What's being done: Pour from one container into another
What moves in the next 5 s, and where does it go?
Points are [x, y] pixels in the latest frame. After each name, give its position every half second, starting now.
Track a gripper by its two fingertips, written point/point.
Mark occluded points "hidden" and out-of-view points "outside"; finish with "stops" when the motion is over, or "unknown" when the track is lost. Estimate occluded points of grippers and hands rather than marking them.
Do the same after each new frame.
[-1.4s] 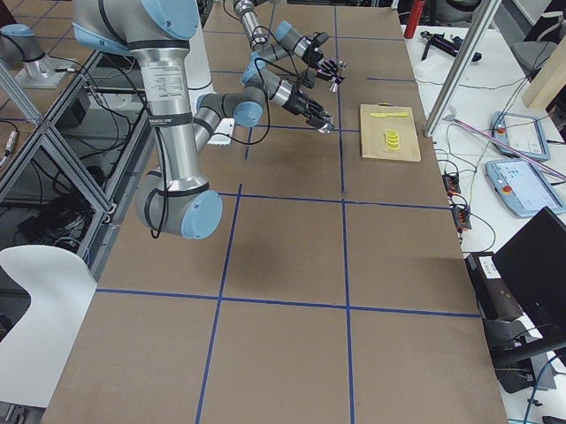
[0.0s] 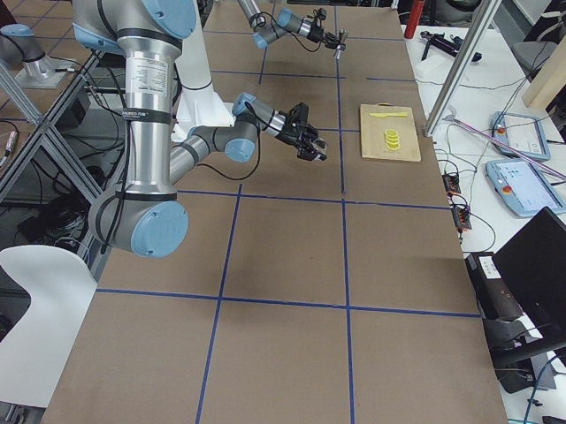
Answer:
small clear glass cup: [320, 148] [316, 154] [311, 161] [307, 166] [306, 165] [306, 165] [305, 165] [304, 166] [304, 167] [301, 173] [298, 181]
steel jigger: [341, 45] [331, 50] [321, 55] [313, 59] stops
robot's left gripper: [343, 48]/[343, 49] [331, 54]/[331, 56] [322, 58]/[322, 60] [317, 63]/[317, 65] [316, 64]/[316, 66] [316, 65]/[316, 67] [315, 62]/[315, 69] [314, 61]/[314, 71] [311, 61]/[310, 71] [306, 55]/[304, 64] [298, 53]/[294, 61]
robot's right gripper: [326, 151]/[326, 162] [322, 163]/[322, 174] [317, 166]/[318, 177] [314, 166]/[315, 177] [313, 165]/[313, 176] [312, 165]/[313, 176] [312, 165]/[313, 176] [312, 165]/[313, 176] [311, 167]/[312, 178] [310, 170]/[310, 181] [307, 175]/[307, 185]

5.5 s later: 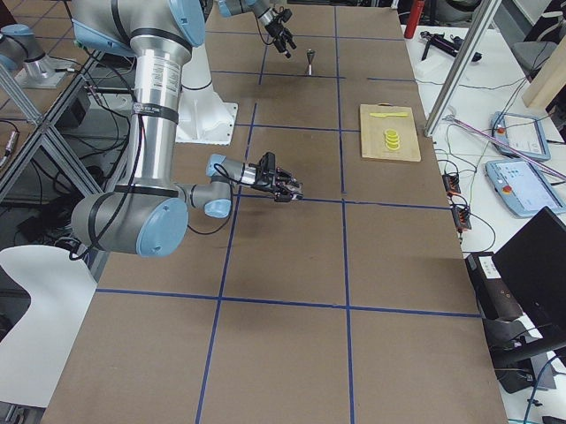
small clear glass cup: [295, 189] [294, 191] [292, 193] [290, 195] [290, 197] stops
robot's left gripper: [295, 51]/[290, 60] [297, 44]/[291, 52] [298, 40]/[292, 48] [299, 39]/[293, 47] [300, 39]/[293, 47] [303, 36]/[296, 43] [303, 36]/[296, 43] [303, 35]/[296, 43] [306, 33]/[299, 41] [313, 32]/[306, 39] [325, 18]/[317, 28]
robot's right gripper: [303, 186]/[303, 196] [299, 192]/[299, 201] [297, 192]/[298, 202] [295, 189]/[297, 204] [294, 187]/[296, 205] [292, 184]/[294, 202] [287, 186]/[289, 204] [275, 186]/[278, 205] [266, 180]/[269, 198] [268, 176]/[268, 196] [271, 173]/[272, 196]

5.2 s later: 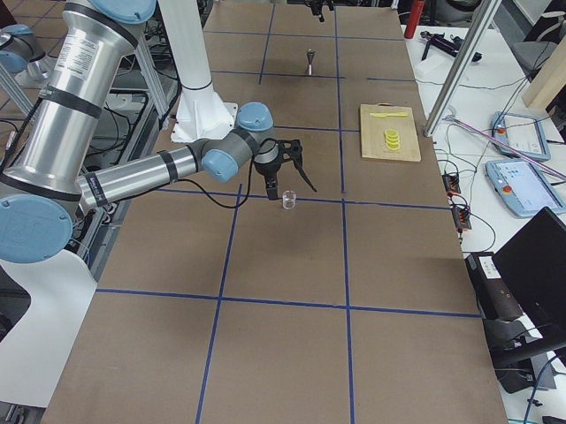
robot's left gripper: [331, 14]/[322, 24] [343, 5]/[333, 15] outside/[338, 7] outside/[334, 2] outside/[325, 2] stops
robot's right gripper: [273, 175]/[275, 198] [287, 188]/[294, 210] [302, 214]/[311, 239] [303, 233]/[307, 263] [302, 247]/[302, 278] [302, 251]/[300, 282] [302, 255]/[299, 288] [306, 267]/[303, 299] stops

